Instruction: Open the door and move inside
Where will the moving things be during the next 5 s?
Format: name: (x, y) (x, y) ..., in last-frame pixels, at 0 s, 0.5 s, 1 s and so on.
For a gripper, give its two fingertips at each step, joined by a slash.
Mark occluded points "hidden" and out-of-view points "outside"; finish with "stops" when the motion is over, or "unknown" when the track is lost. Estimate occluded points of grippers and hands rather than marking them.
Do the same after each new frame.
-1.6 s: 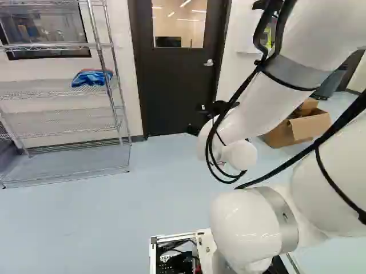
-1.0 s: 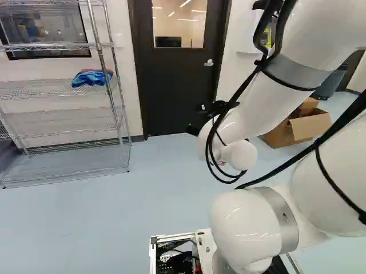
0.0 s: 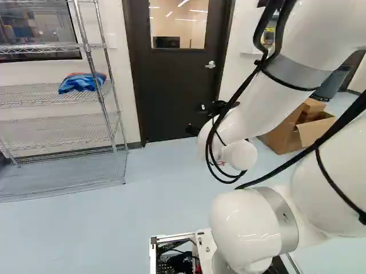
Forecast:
dark door with window: (176, 68) (176, 70) (175, 71) (175, 73) (168, 76) (154, 79) (146, 82) (144, 85) (141, 87) (138, 89) (136, 91)

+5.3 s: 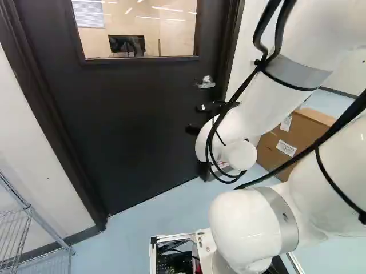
robot's right gripper: (189, 124)/(214, 123) (189, 123)/(214, 122) (189, 115)/(214, 114) (188, 108)/(213, 106) (185, 101)/(209, 96) (182, 94)/(206, 88) (182, 86)/(206, 80) (182, 83)/(205, 77) (182, 81)/(204, 75) stops

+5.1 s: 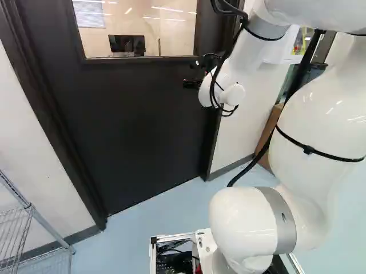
robot's right gripper: (184, 80)/(205, 73) (187, 81)/(207, 74) (187, 86)/(207, 80) (187, 92)/(206, 86) (187, 97)/(206, 92) (186, 103)/(205, 97) (186, 103)/(205, 98) (185, 101)/(202, 96) (181, 100)/(198, 94) (178, 99)/(195, 93) (177, 97)/(193, 91)

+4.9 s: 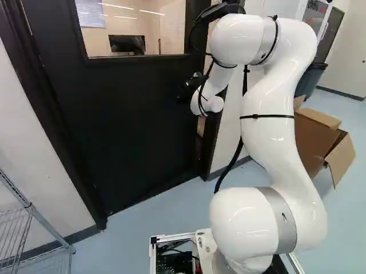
dark door with window: (130, 89) (127, 88) (124, 87) (121, 87) (118, 86) stops
robot's right gripper: (178, 97)/(194, 91) (174, 96)/(189, 89) (169, 94)/(183, 87) (165, 93)/(179, 85) (164, 92)/(177, 84) (164, 92)/(177, 84) (165, 92)/(179, 85) (167, 93)/(182, 86) (169, 94)/(185, 88) (171, 95)/(188, 90) (174, 97)/(192, 92)

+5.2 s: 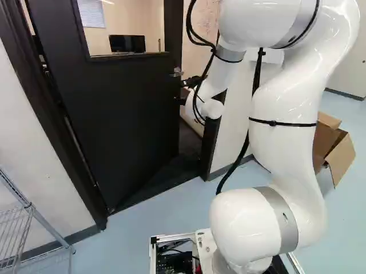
dark door with window: (118, 86) (118, 86) (118, 86) (118, 86) (118, 86) (118, 86) (117, 87) (120, 90) (130, 93) (136, 96) (141, 98)
robot's right gripper: (175, 98)/(193, 93) (177, 100)/(197, 96) (180, 102)/(201, 99) (182, 105)/(204, 103) (183, 108)/(207, 106) stops

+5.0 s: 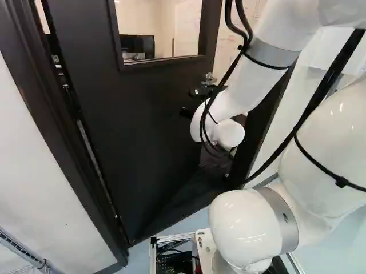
dark door with window: (141, 98) (141, 98) (141, 98) (141, 98) (141, 98) (140, 98) (137, 98) (134, 97) (130, 97) (126, 96) (122, 95)
robot's right gripper: (183, 108)/(207, 106) (183, 108)/(207, 106) (186, 106)/(209, 106) (187, 104)/(210, 105) (186, 103)/(208, 105) (181, 102)/(204, 104) (176, 100)/(198, 102) (171, 100)/(192, 101) (166, 99)/(187, 100) (162, 98)/(183, 100) (157, 97)/(178, 99)

